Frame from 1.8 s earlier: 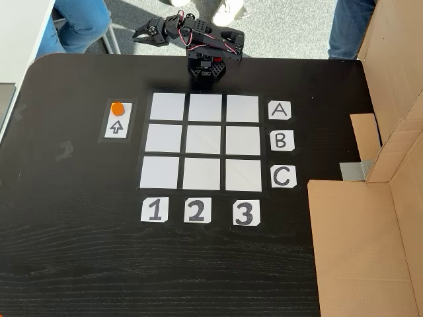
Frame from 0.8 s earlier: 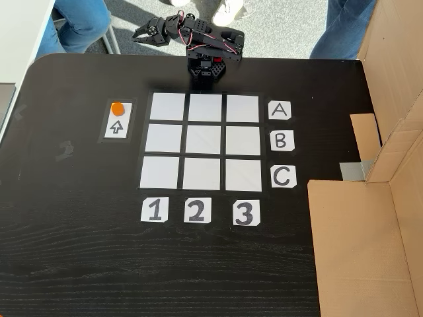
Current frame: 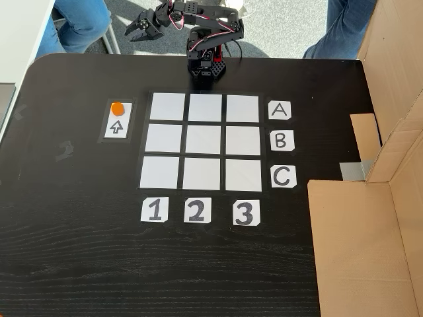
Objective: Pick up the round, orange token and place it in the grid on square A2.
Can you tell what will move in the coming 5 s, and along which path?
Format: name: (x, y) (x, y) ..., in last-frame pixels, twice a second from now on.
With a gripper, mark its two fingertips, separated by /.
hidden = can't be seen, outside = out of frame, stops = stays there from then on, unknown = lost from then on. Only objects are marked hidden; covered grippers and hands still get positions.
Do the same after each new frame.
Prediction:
gripper: (129, 40)/(126, 37) (125, 43)/(114, 36) (126, 46)/(107, 41) (123, 62)/(102, 61) (114, 75)/(92, 77) (114, 83)/(94, 91) (116, 92)/(98, 103) (119, 96)/(103, 110) (123, 100)/(108, 115) (126, 104)/(115, 116) (123, 105)/(118, 110)

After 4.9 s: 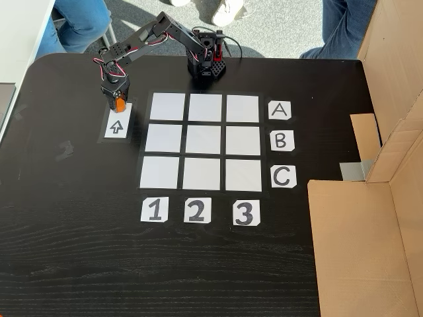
round orange token: (120, 105) (122, 95) (125, 85) (136, 81) (162, 87) (187, 93) (198, 97) (199, 100) (200, 103) stops
gripper: (124, 105)/(119, 110) (111, 96)/(105, 100) (114, 79)/(110, 84) (135, 80)/(135, 85) (163, 89)/(167, 94) (189, 95)/(196, 98) (198, 99)/(204, 102) (198, 102)/(205, 104) (197, 105)/(204, 108) (196, 106)/(215, 116) (174, 105)/(186, 112)

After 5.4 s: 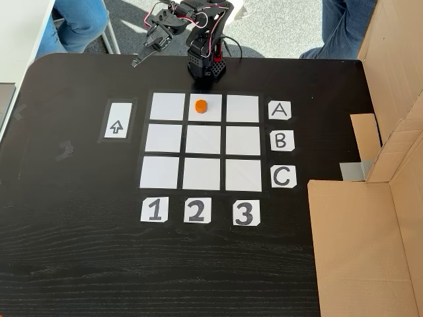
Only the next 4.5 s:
gripper: (133, 65)/(137, 56) (106, 9)/outside (124, 12)/(124, 12) (131, 31)/(131, 31) (134, 36)/(134, 35) stops

